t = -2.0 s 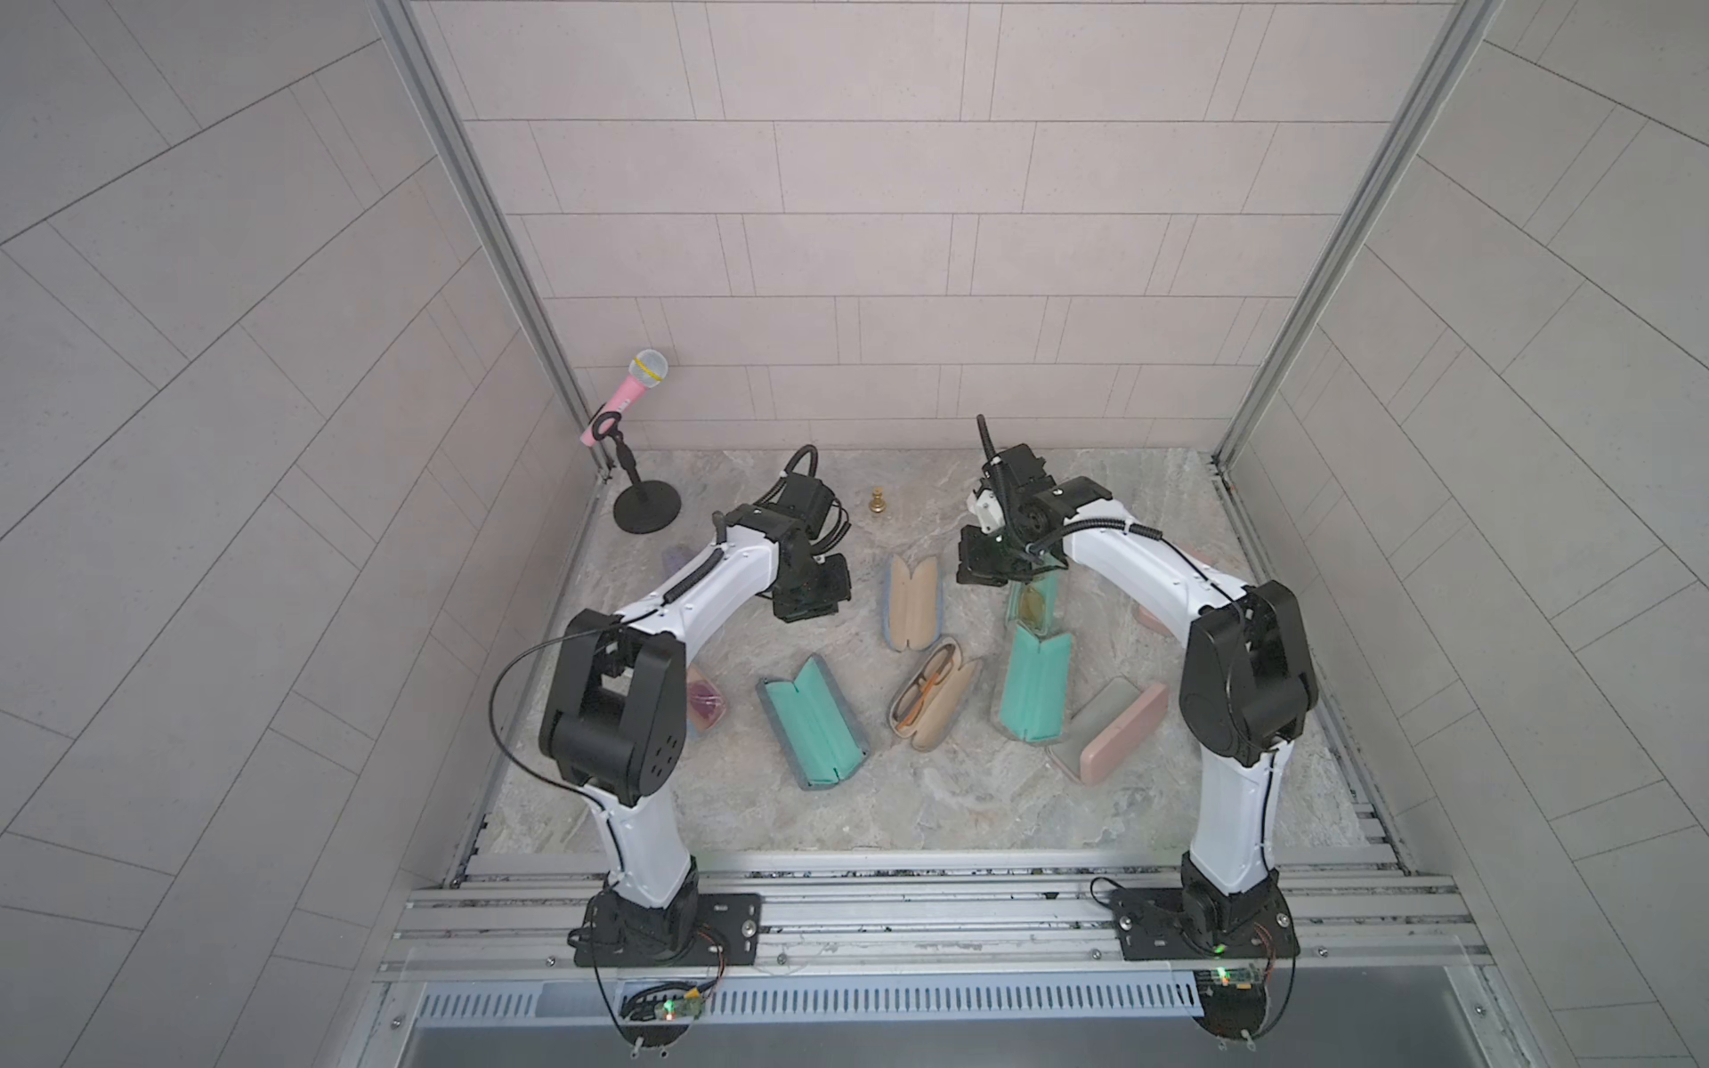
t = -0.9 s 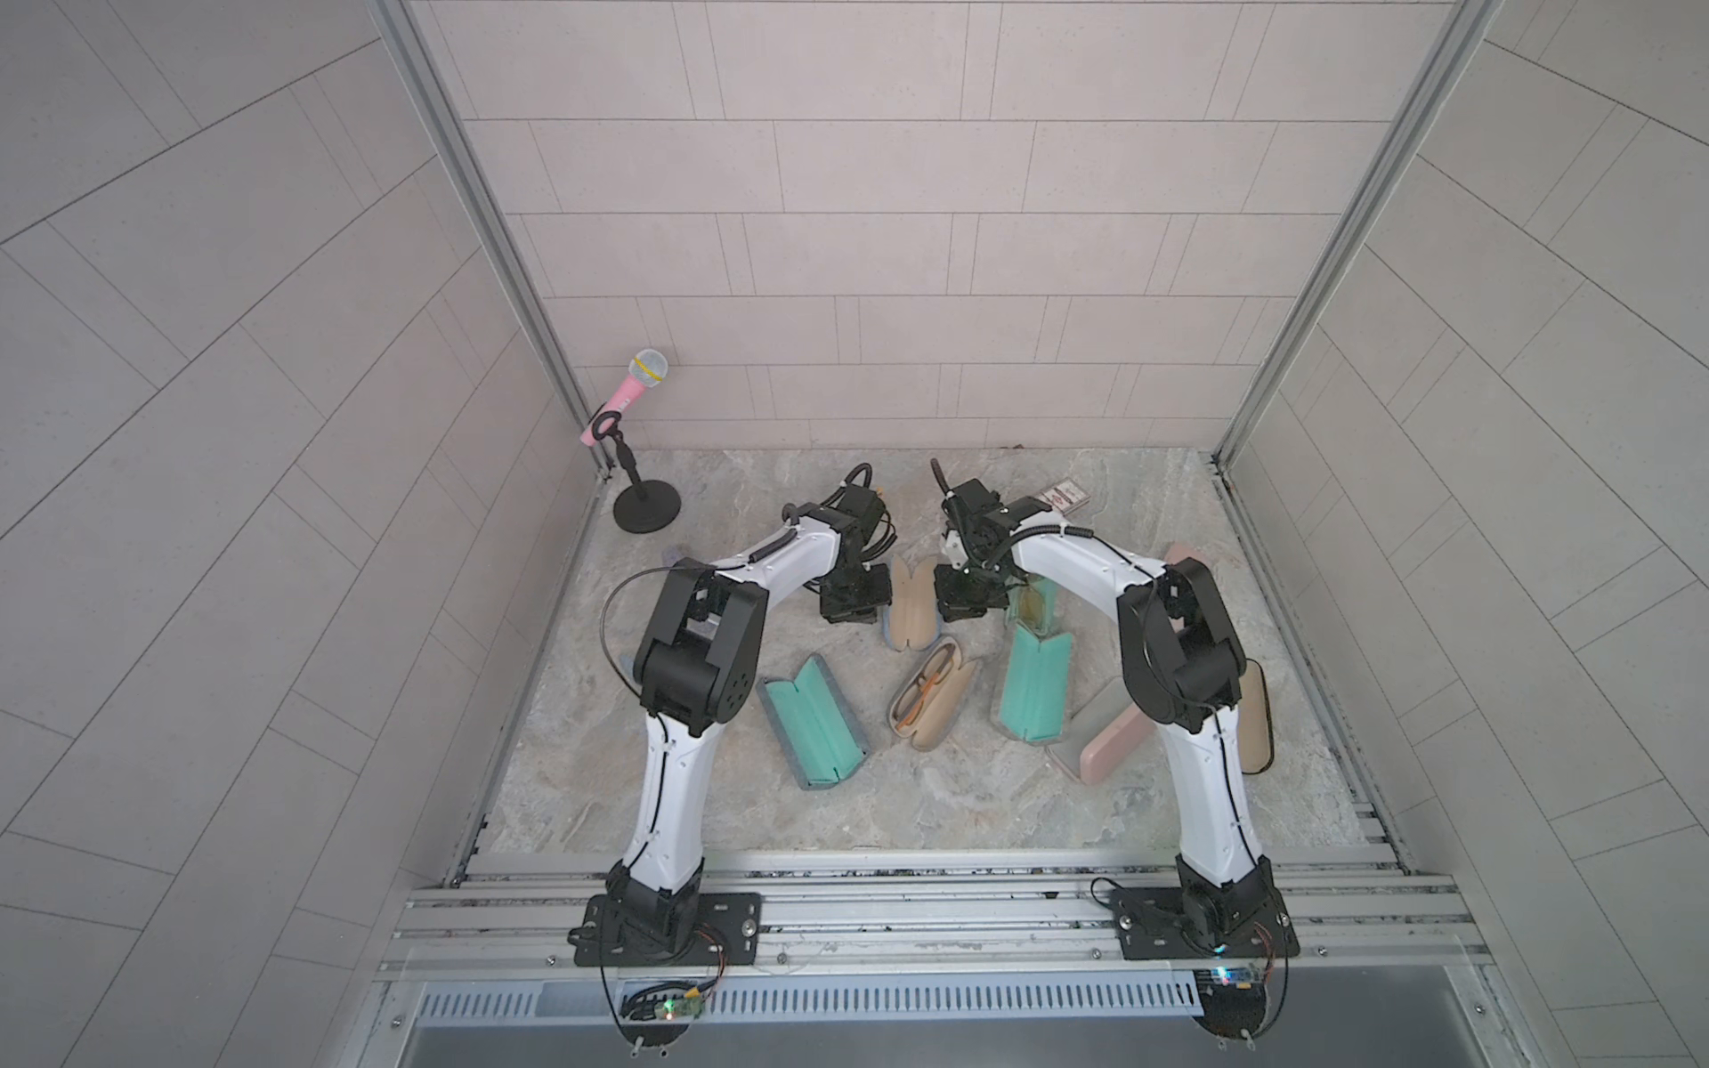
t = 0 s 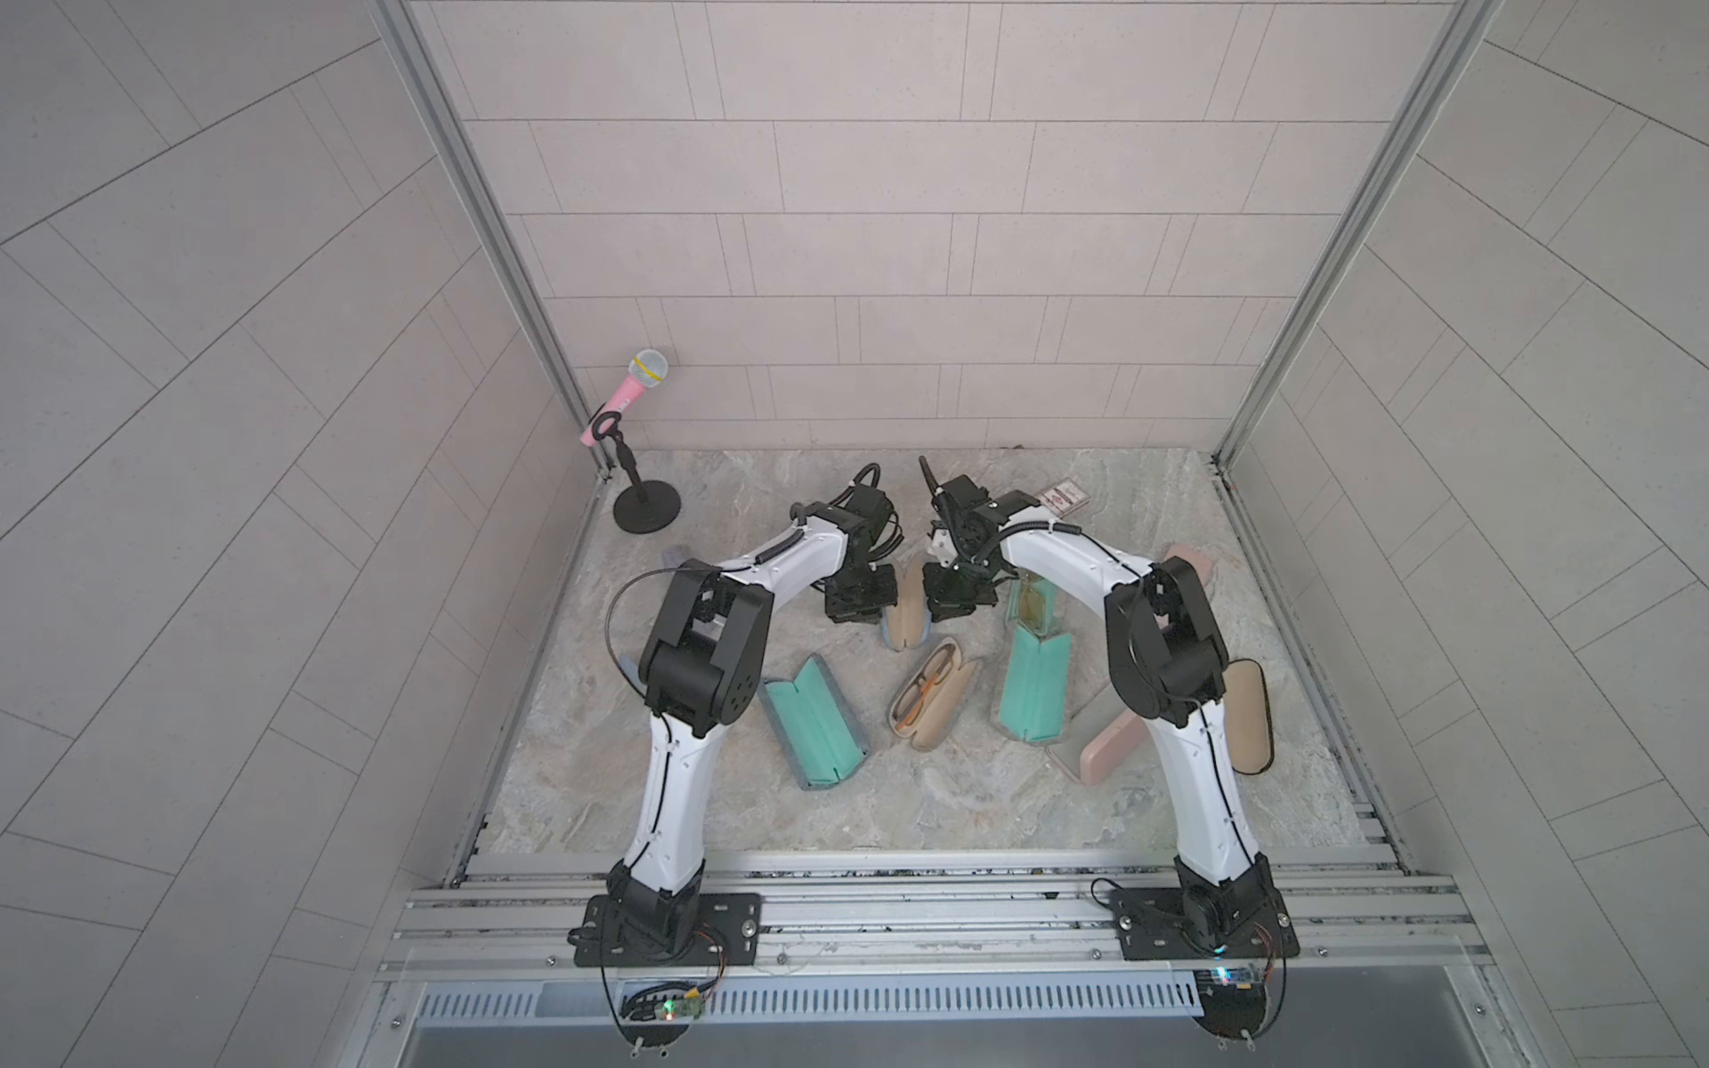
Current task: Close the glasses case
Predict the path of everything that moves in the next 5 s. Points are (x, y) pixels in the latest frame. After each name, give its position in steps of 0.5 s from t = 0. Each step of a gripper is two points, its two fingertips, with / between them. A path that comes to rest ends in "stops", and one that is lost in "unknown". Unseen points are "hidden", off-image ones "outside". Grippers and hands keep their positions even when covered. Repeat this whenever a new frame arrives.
blue glasses case with beige lining: (905, 603) (904, 605) (907, 606) (909, 605) (911, 603) (912, 605) (909, 605) (852, 581) (761, 562) (724, 577) (724, 585)
left gripper: (841, 619)/(881, 617) (848, 618)/(888, 615) (852, 615)/(893, 612) (848, 601)/(897, 598) (855, 595)/(914, 592) (880, 614)/(939, 615) (882, 615)/(929, 617) (825, 592)/(869, 588) (734, 574)/(778, 563) (700, 590)/(742, 575) (699, 599)/(745, 585)
right gripper: (935, 617)/(975, 611) (923, 620)/(966, 612) (920, 625)/(963, 616) (943, 615)/(986, 612) (980, 616)/(1023, 622) (1008, 651)/(1051, 658) (1008, 660)/(1051, 665) (1005, 663)/(1048, 669) (1002, 667)/(1044, 673) stops

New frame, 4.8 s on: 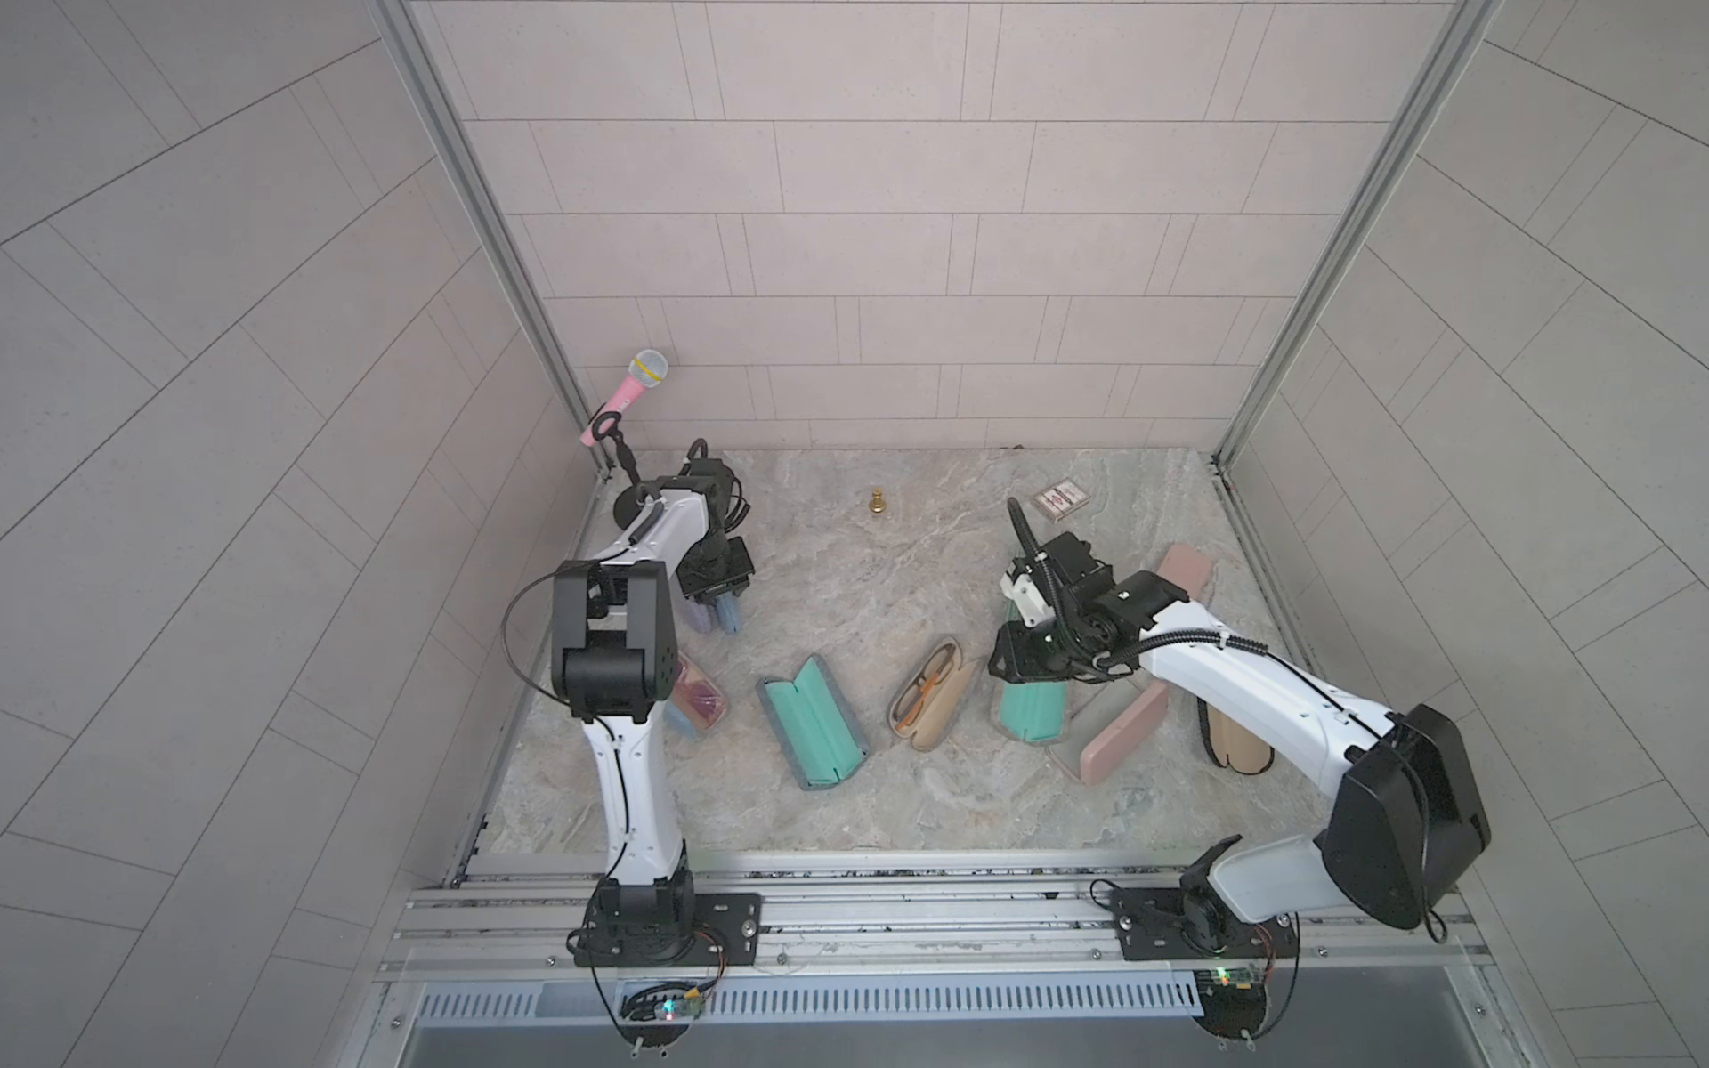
grey mint-lined case with yellow glasses: (1033, 593) (1033, 593) (1033, 593) (1033, 593) (1033, 593) (1029, 591) (1013, 584) (977, 587) (937, 594) (926, 598) (924, 598)
left gripper: (700, 598)/(742, 585) (697, 601)/(748, 585) (694, 590)/(756, 571) (732, 569)/(798, 553) (742, 582)/(812, 563) (749, 584)/(816, 568) (752, 587)/(819, 569) (757, 587)/(824, 571) (763, 587)/(829, 574) (770, 591)/(835, 576) (790, 598)/(849, 587)
right gripper: (996, 673)/(1039, 678) (996, 676)/(1039, 681) (1004, 670)/(1047, 676) (1039, 625)/(1081, 633) (1033, 590)/(1076, 598) (1038, 592)/(1078, 598) (1030, 588)/(1070, 594) (997, 592)/(1038, 595) (958, 597)/(1001, 598) stops

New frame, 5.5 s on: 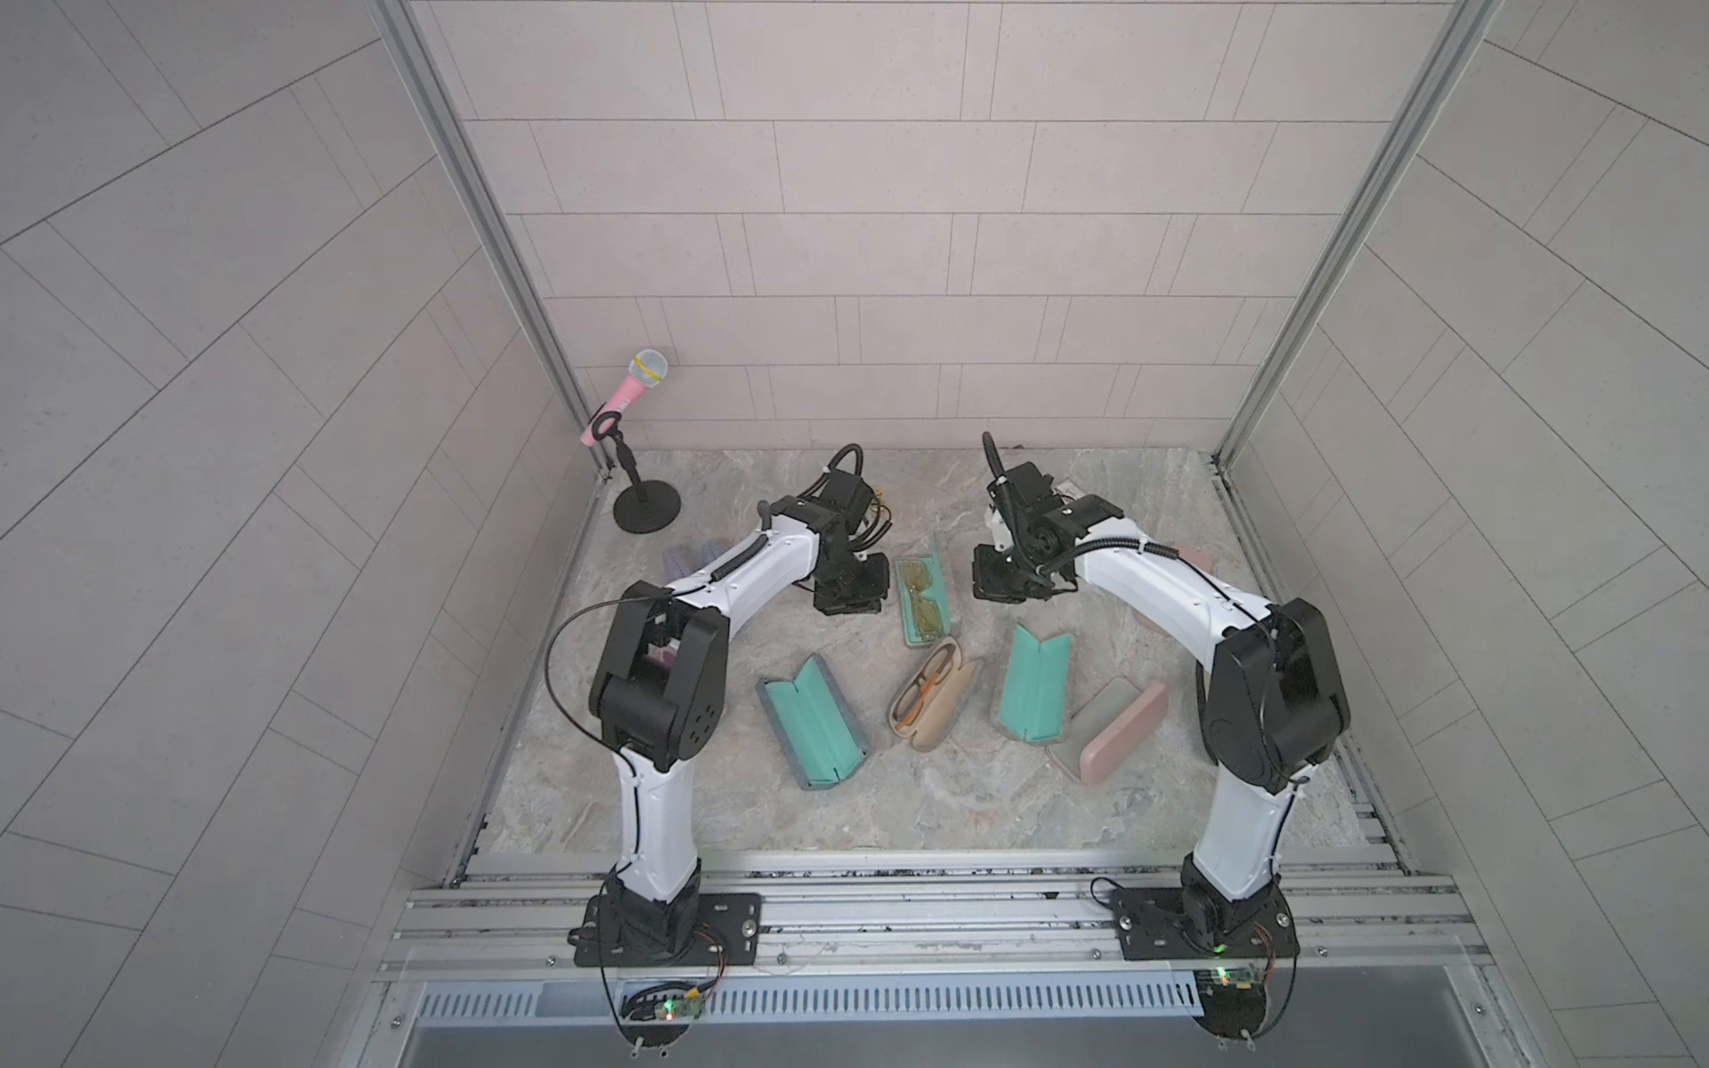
grey mint-lined case with yellow glasses: (924, 598) (924, 598) (924, 598) (918, 598) (916, 598) (916, 598) (916, 598) (916, 598) (908, 598) (895, 598) (881, 598)
left gripper: (828, 611)/(876, 606) (836, 625)/(879, 622) (841, 630)/(881, 625) (844, 627)/(887, 622) (844, 627)/(887, 622) (845, 625)/(892, 621) (840, 611)/(904, 602) (857, 606)/(931, 600) (864, 607)/(937, 605) (856, 609)/(924, 608) (849, 611)/(911, 611)
right gripper: (977, 595)/(1017, 601) (969, 598)/(1009, 603) (961, 595)/(1001, 601) (947, 596)/(987, 601) (934, 607)/(974, 609) (933, 614)/(976, 613) (952, 602)/(1011, 608) (984, 626)/(1048, 634) (1000, 645)/(1064, 653) stops

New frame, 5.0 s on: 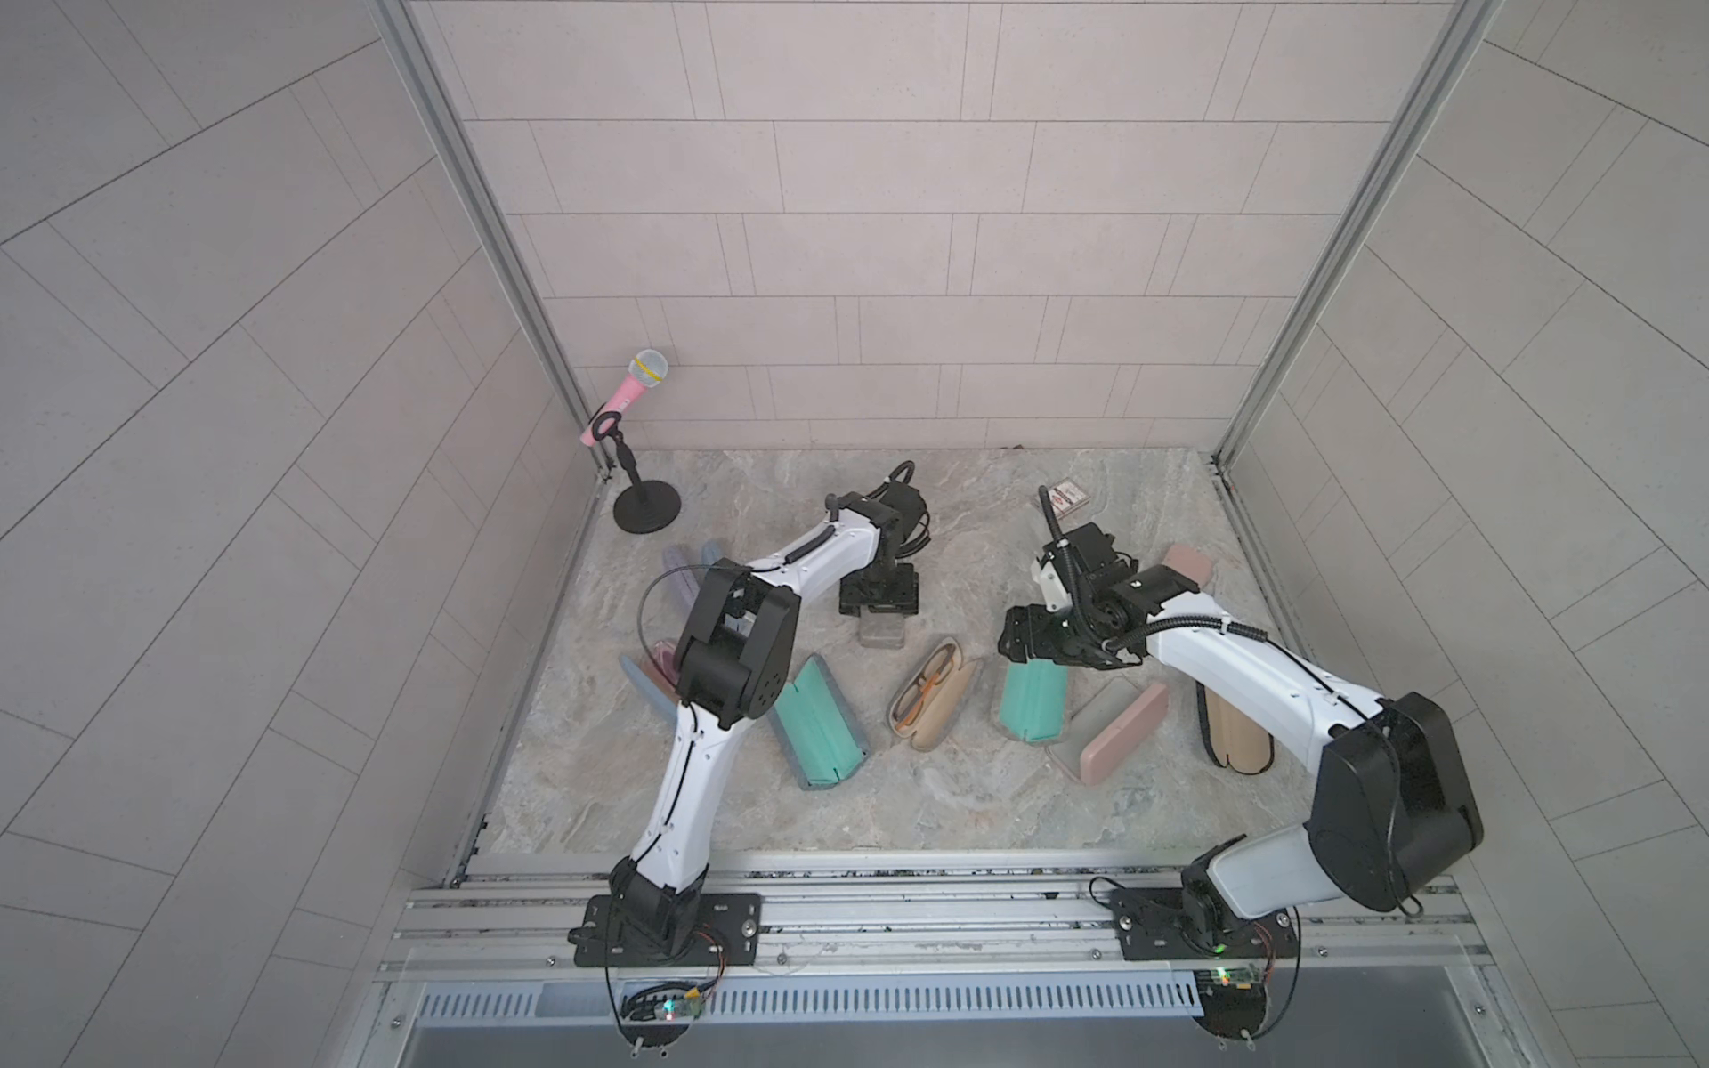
grey mint-lined case with yellow glasses: (881, 598) (790, 582) (772, 590) stops
grey folding case with teal lining: (1036, 684) (1036, 684) (1036, 684) (1036, 684) (1036, 684) (1036, 684) (1031, 684) (1015, 648) (1001, 607) (995, 590) (993, 590)
left gripper: (849, 611)/(911, 611) (758, 595)/(820, 585) (740, 603)/(804, 587) (738, 599)/(810, 581) (776, 583)/(852, 573) (794, 590)/(871, 584) (793, 593)/(871, 585) (795, 593)/(873, 587) (798, 596)/(873, 591) (815, 598)/(884, 593) (844, 598)/(903, 593)
right gripper: (1004, 651)/(1068, 659) (1001, 651)/(1065, 662) (999, 654)/(1063, 665) (1019, 654)/(1081, 665) (1048, 669)/(1108, 682) (1053, 686)/(1105, 699) (1049, 692)/(1092, 702) (1038, 656)/(1079, 664) (1022, 613)/(1060, 619) (1015, 589)/(1056, 596) (1015, 579)/(1063, 587)

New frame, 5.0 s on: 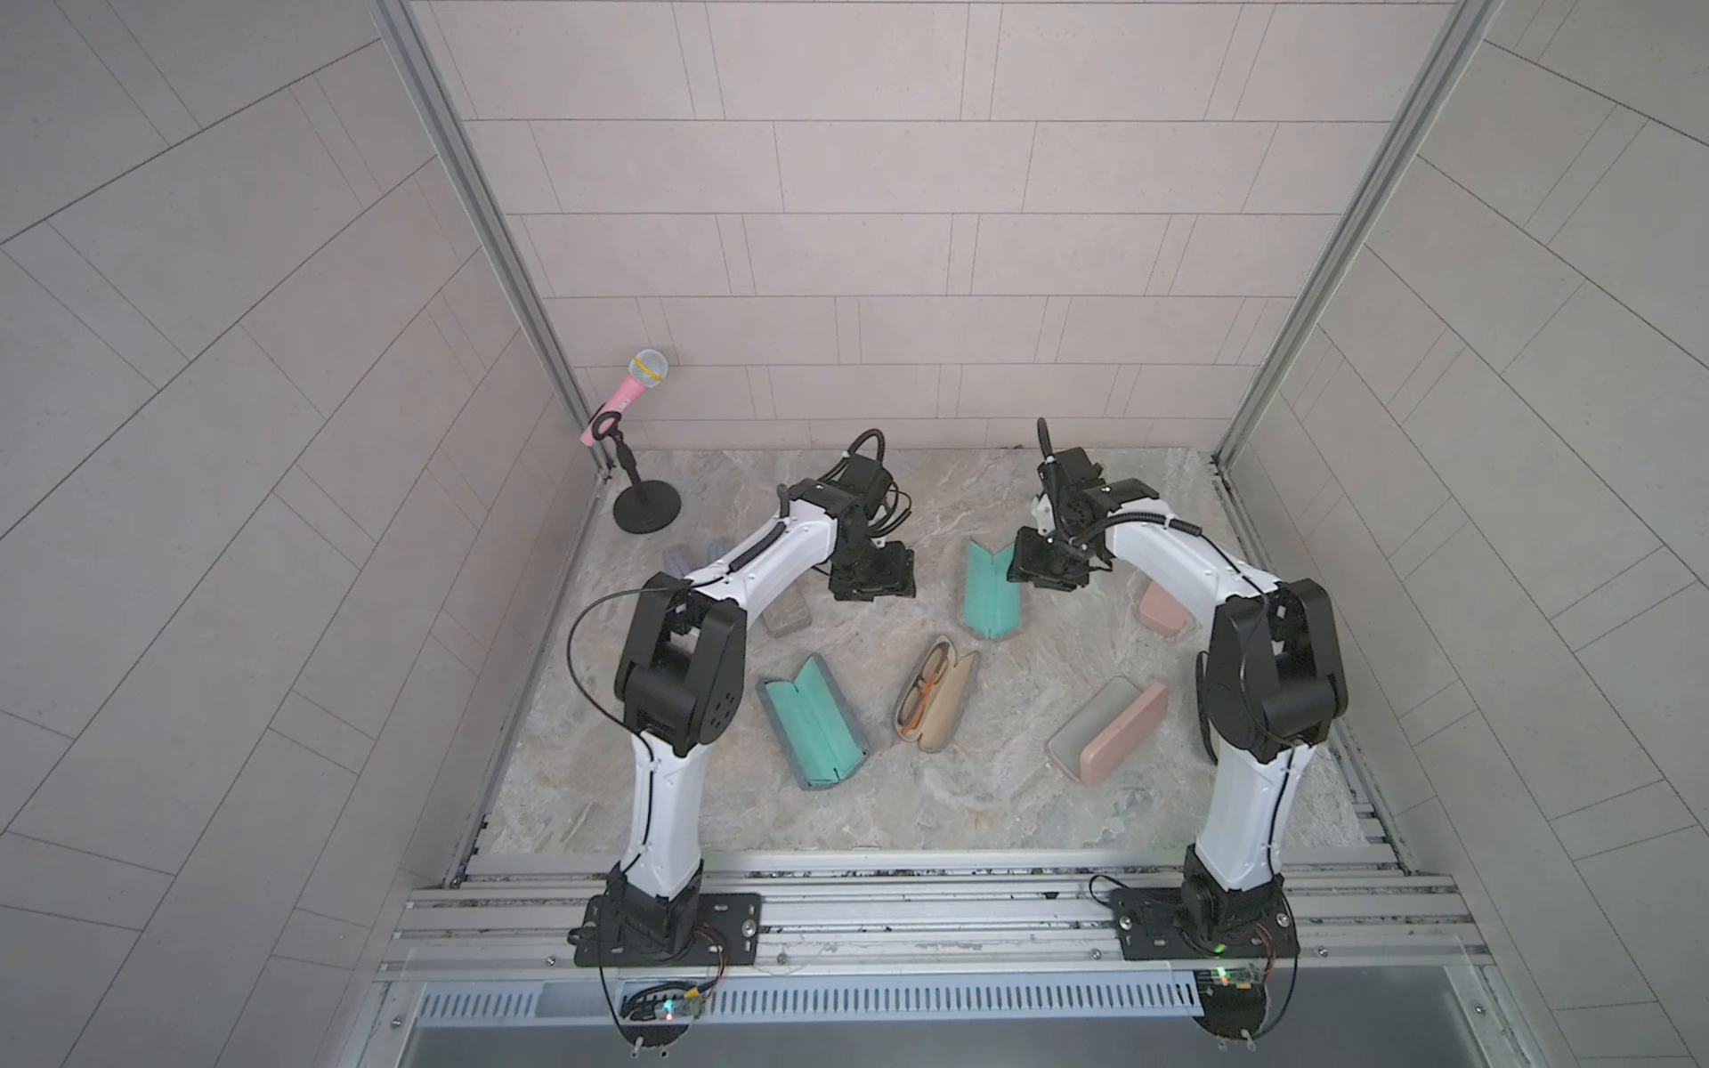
left gripper: (844, 598)/(903, 593) (881, 590)/(924, 590) (911, 601)/(953, 603) (908, 601)/(951, 603) (914, 601)/(957, 603) (916, 601)/(961, 603) (913, 590)/(967, 590) (924, 598)/(988, 598) (863, 577)/(940, 571) (777, 609)/(860, 595) (772, 617)/(854, 601)
right gripper: (1015, 579)/(1063, 587) (1049, 595)/(1089, 601) (1039, 611)/(1076, 614) (1023, 598)/(1061, 601) (997, 600)/(1036, 600) (999, 611)/(1039, 611) (1020, 625)/(1065, 630) (1031, 641)/(1092, 649) (977, 598)/(1044, 606) (953, 590)/(1023, 595) (980, 598)/(1025, 601)

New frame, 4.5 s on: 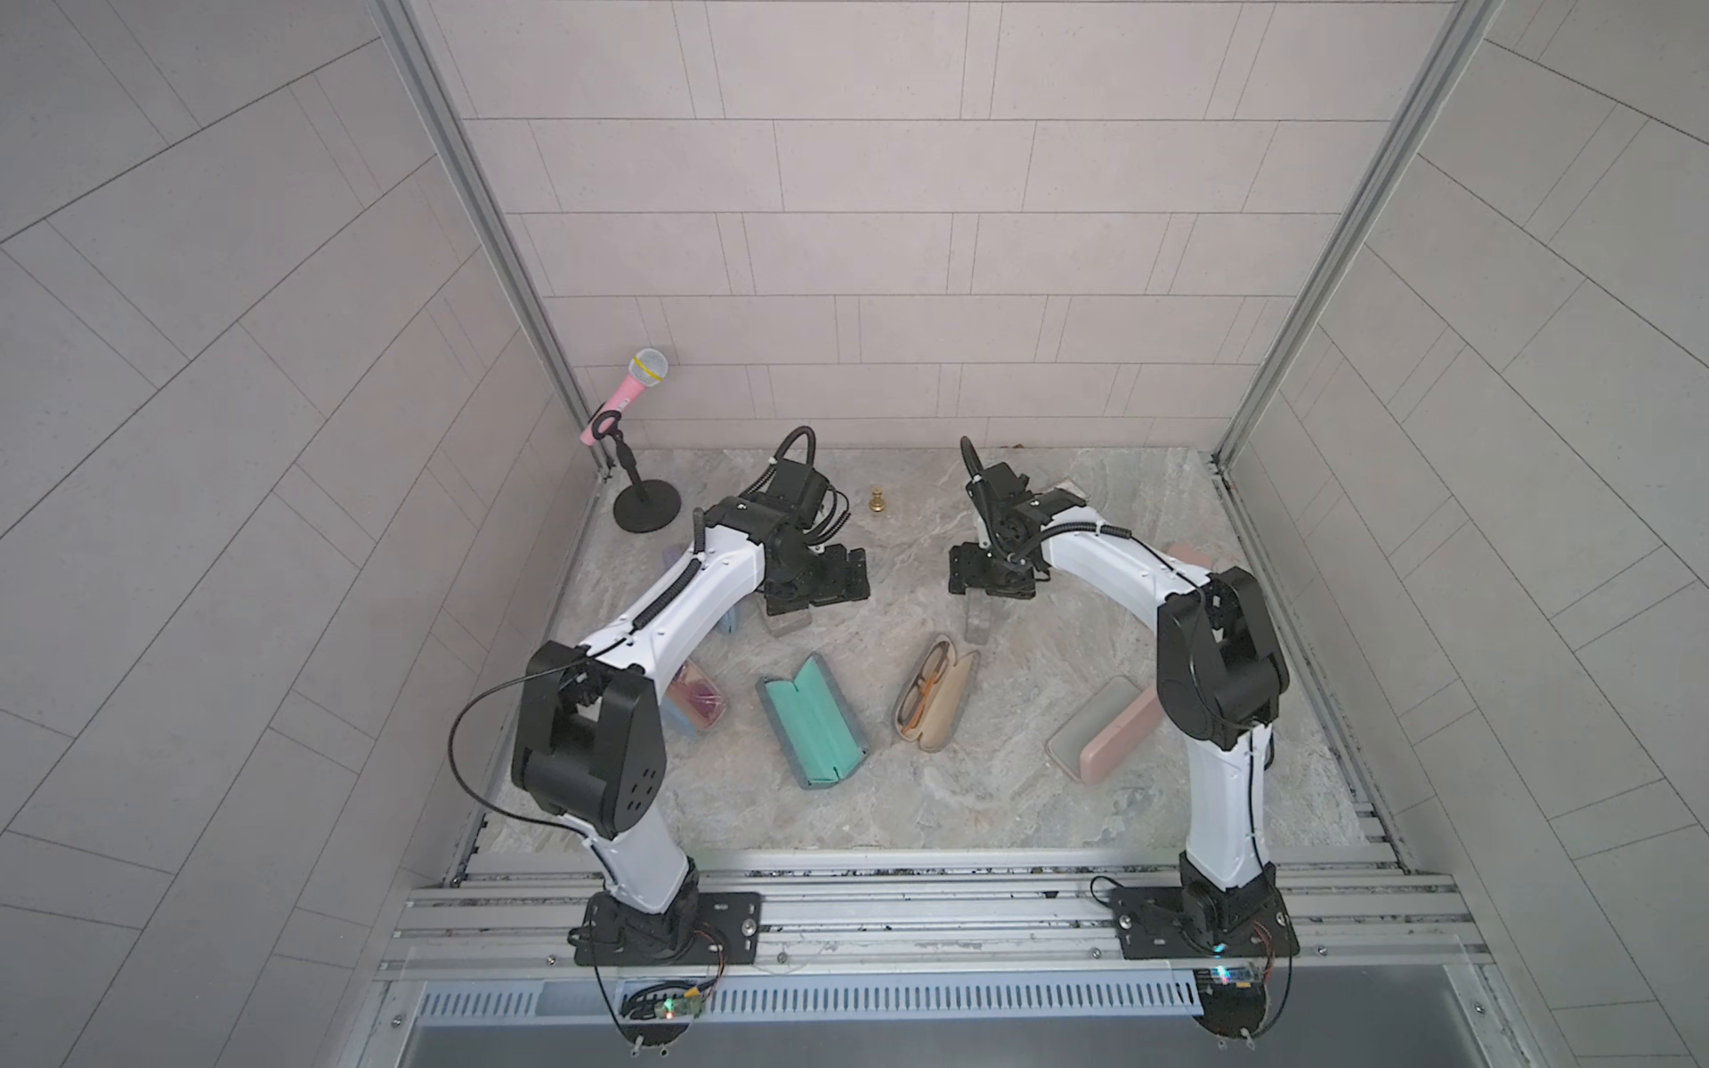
grey folding case with teal lining: (977, 595) (993, 595) (1039, 596) (1085, 597) (1121, 598) stops
right gripper: (953, 590)/(1023, 595) (980, 598)/(1025, 601) (1026, 598)/(1070, 604) (1071, 598)/(1115, 606) (1108, 596)/(1155, 609) (1091, 597)/(1156, 616) (1022, 650)/(1089, 661) (964, 724)/(1031, 734) (951, 726)/(1015, 734) (943, 726)/(999, 729) (927, 710)/(972, 710)

